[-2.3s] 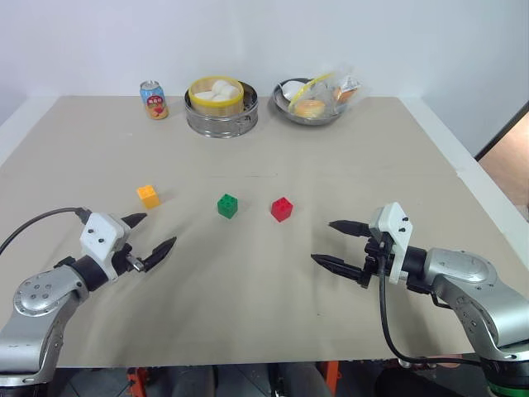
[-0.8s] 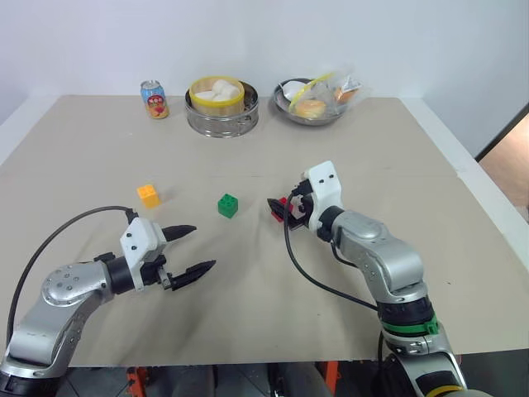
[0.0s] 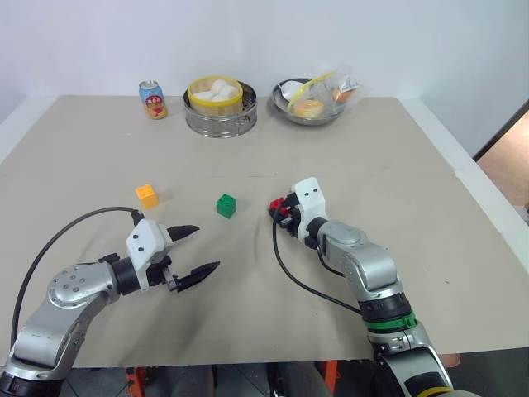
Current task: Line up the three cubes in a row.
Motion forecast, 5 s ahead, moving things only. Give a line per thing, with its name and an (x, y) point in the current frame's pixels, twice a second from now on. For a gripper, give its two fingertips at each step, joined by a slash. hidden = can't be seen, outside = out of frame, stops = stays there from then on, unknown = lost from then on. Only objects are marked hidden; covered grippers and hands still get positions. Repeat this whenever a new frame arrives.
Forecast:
red toy cube: (280, 208) (264, 243) (260, 252) (260, 251) stops
green toy cube: (225, 205) (225, 205) (225, 205) (225, 205) (225, 205) (225, 205) (225, 205) (225, 205) (225, 205) (222, 204) (210, 211)
left gripper: (199, 227)/(220, 262) (199, 237)/(219, 273) (199, 246)/(218, 283) (197, 247)/(216, 284) (190, 235)/(212, 269) (181, 220)/(206, 250) (183, 203)/(210, 230) (205, 195)/(233, 215) (214, 193)/(242, 207) (214, 194)/(236, 203) (207, 202)/(223, 212)
right gripper: (287, 200)/(269, 210) (262, 233)/(255, 253) (255, 241)/(252, 265) (256, 240)/(253, 263) (254, 231)/(252, 261) (252, 221)/(252, 258) (250, 210)/(248, 254) (251, 202)/(246, 244) (254, 196)/(246, 237) (254, 194)/(246, 236) (255, 202)/(250, 246)

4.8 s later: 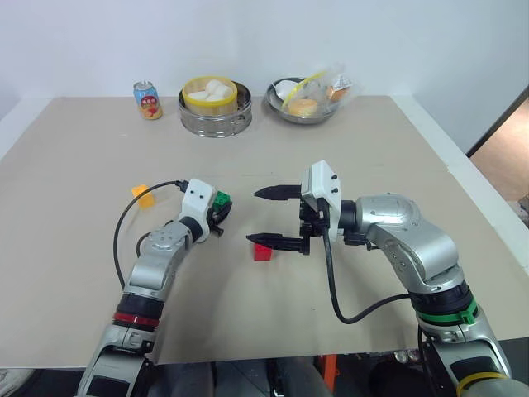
green toy cube: (220, 203) (196, 222) (206, 241) (212, 246) (218, 250) (223, 249) stops
left gripper: (214, 195)/(231, 202) (196, 213)/(210, 227) (210, 232)/(217, 251) (216, 236)/(224, 256) (222, 240)/(228, 261) (227, 239)/(232, 260) (231, 238)/(236, 259) (193, 218)/(208, 235) (147, 193)/(174, 206) (112, 175)/(148, 183) (122, 179)/(158, 181)
right gripper: (254, 194)/(246, 237) (258, 214)/(257, 260) (262, 217)/(262, 261) (266, 220)/(265, 265) (270, 224)/(269, 269) (270, 225)/(268, 270) (269, 225)/(268, 270) (263, 214)/(258, 259) (255, 200)/(247, 244) (249, 188)/(238, 232) (251, 187)/(241, 231)

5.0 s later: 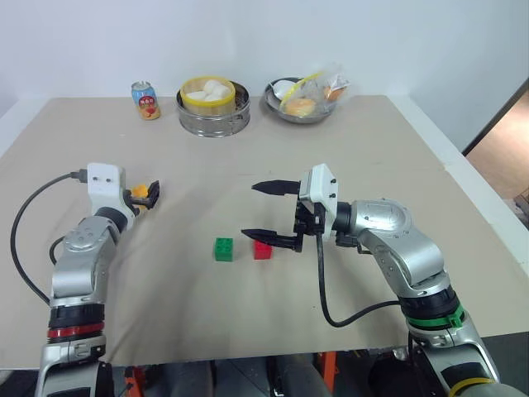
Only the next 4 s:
yellow toy cube: (145, 196) (145, 196) (144, 196) (144, 193) (153, 200) (177, 228) (187, 243) (182, 246) (178, 248)
left gripper: (122, 179)/(158, 181) (125, 190)/(159, 191) (131, 193)/(159, 193) (134, 193)/(154, 192) (145, 198)/(161, 202) (176, 221)/(184, 236) (188, 234)/(192, 253) (183, 237)/(186, 256) (179, 238)/(184, 261)
right gripper: (251, 187)/(241, 231) (254, 186)/(244, 229) (255, 186)/(245, 228) (255, 189)/(246, 232) (257, 202)/(251, 246) (262, 223)/(260, 268) (267, 233)/(265, 278) stops

